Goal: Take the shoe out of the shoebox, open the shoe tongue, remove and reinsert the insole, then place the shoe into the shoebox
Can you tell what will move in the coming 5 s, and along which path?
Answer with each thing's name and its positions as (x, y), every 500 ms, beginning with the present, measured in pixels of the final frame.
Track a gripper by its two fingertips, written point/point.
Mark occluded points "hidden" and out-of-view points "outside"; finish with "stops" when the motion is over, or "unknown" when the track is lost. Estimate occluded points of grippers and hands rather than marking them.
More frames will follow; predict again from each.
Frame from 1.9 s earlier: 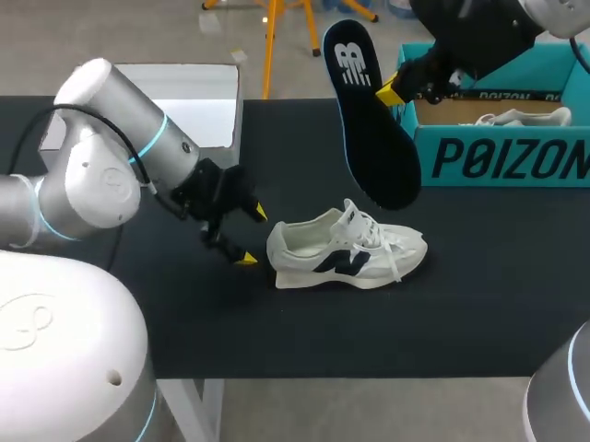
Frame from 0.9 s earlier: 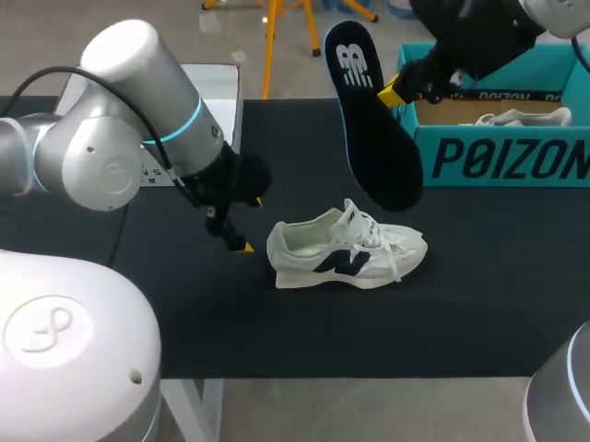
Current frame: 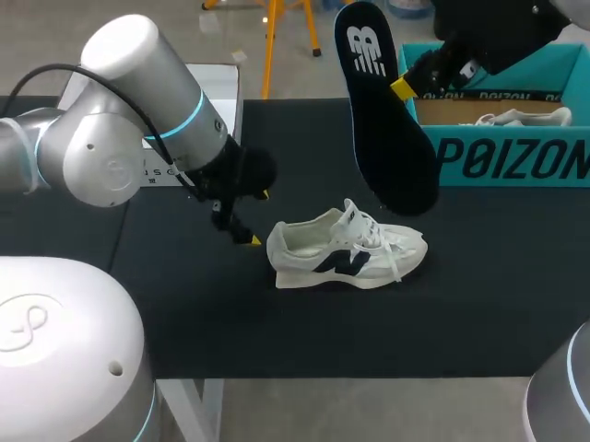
white sneaker: (347, 250) (347, 250) (347, 250) (342, 250) (332, 248) (334, 258) (335, 268) stops
robot's left gripper: (264, 200)/(258, 240) (302, 190)/(298, 230) (317, 214)/(315, 243) (318, 233)/(317, 235) (317, 219)/(316, 220) (331, 219)/(330, 220) (338, 232)/(337, 233) (351, 238)/(349, 238) (367, 194)/(332, 198) (329, 163)/(288, 185) (318, 155)/(291, 193)

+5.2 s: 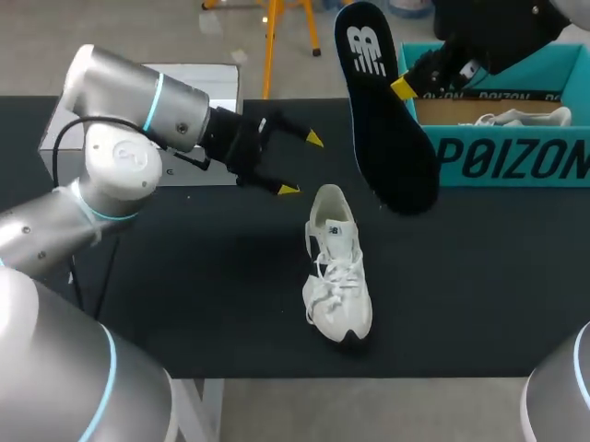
black and blue insole: (385, 112) (385, 112) (385, 112) (385, 112) (402, 133) (412, 150) (384, 144) (364, 136) (359, 132) (356, 129) (348, 138)
robot's left gripper: (321, 147)/(300, 187) (337, 139)/(329, 181) (341, 113)/(335, 155) (344, 106)/(338, 148) (344, 105)/(338, 148) (344, 105)/(338, 148) (344, 106)/(338, 147) (347, 114)/(341, 154) (349, 121)/(346, 144) (350, 130)/(350, 132) (340, 134)/(340, 135)
robot's right gripper: (398, 95)/(398, 95) (398, 95)/(398, 95) (398, 95)/(398, 95) (398, 95)/(398, 95) (422, 96)/(422, 96) (429, 128)/(429, 129) (400, 119)/(400, 119) (374, 111)/(375, 111) (369, 104)/(370, 104) (368, 110)/(368, 110) (372, 104)/(386, 110)

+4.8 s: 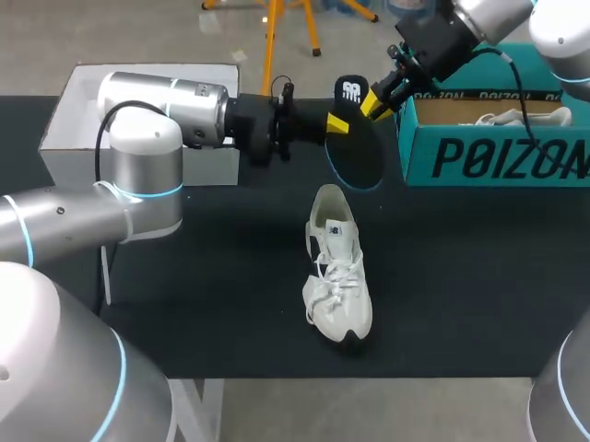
black and blue insole: (354, 134) (338, 144) (342, 146) (345, 140) (345, 126) (346, 117) (343, 111) (343, 104) (348, 102) (347, 104) (347, 109)
robot's left gripper: (347, 131)/(347, 133) (333, 139)/(332, 140) (336, 140)/(336, 142) (339, 140)/(338, 142) (338, 120)/(338, 122) (337, 115)/(337, 117) (334, 112)/(334, 114) (340, 108)/(340, 109) stops
robot's right gripper: (364, 113)/(370, 118) (388, 94)/(414, 94) (400, 95)/(433, 79) stops

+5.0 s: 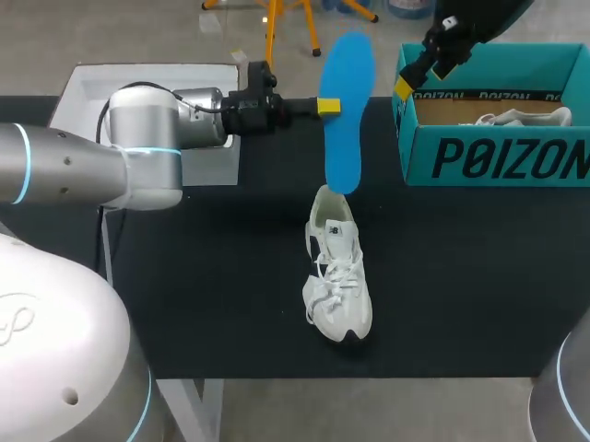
black and blue insole: (347, 109) (347, 113) (348, 114) (348, 114) (350, 114) (353, 116) (352, 123) (351, 125) (352, 132) (351, 147) (353, 149)
robot's left gripper: (340, 106)/(340, 106) (341, 110)/(341, 109) (342, 110)/(342, 109) (342, 110)/(342, 109) (342, 110)/(342, 109) (356, 116)/(356, 116) (344, 130)/(344, 130) (344, 132)/(344, 132) (351, 122)/(351, 124) (342, 150)/(342, 152) (343, 150)/(343, 152)
robot's right gripper: (401, 97)/(434, 79) (401, 97)/(434, 79) (389, 107)/(427, 88) (369, 105)/(409, 84) (388, 104)/(427, 84) stops

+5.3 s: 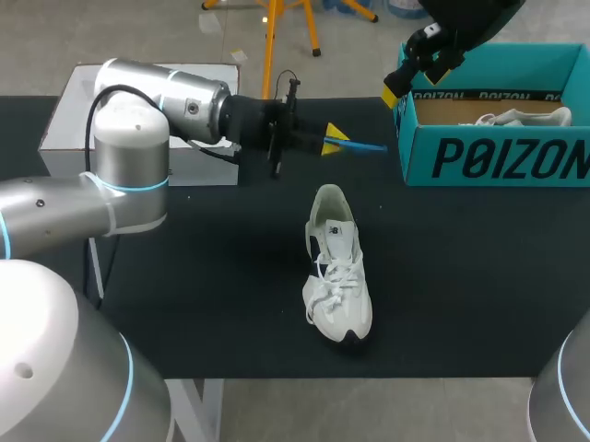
black and blue insole: (355, 146) (350, 155) (346, 163) (338, 159) (334, 142) (340, 140) stops
robot's left gripper: (348, 143)/(348, 145) (338, 161)/(338, 163) (339, 162)/(339, 164) (335, 148)/(335, 149) (330, 138)/(329, 138) (336, 139)/(336, 140) stops
robot's right gripper: (389, 104)/(427, 84) (389, 104)/(427, 84) (388, 104)/(427, 84) (388, 104)/(427, 84) (388, 104)/(427, 84) (388, 104)/(427, 84) (401, 117)/(436, 109) (404, 144)/(424, 147) (381, 156)/(396, 159) (352, 155)/(365, 157) (347, 142)/(359, 146)

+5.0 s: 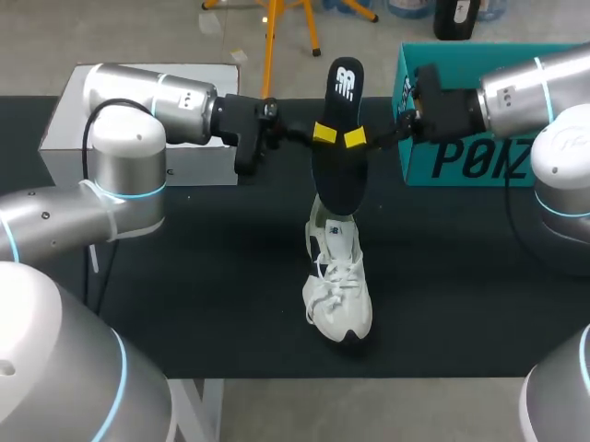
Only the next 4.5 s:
black and blue insole: (340, 140) (340, 139) (339, 135) (339, 130) stops
robot's left gripper: (335, 138)/(335, 139) (335, 139)/(335, 139) (335, 142)/(335, 145) (303, 143)/(296, 174) (281, 155)/(273, 192) (281, 155)/(273, 193) (256, 173)/(231, 217) (232, 206)/(202, 254) (233, 205)/(202, 250) (216, 213)/(190, 256)

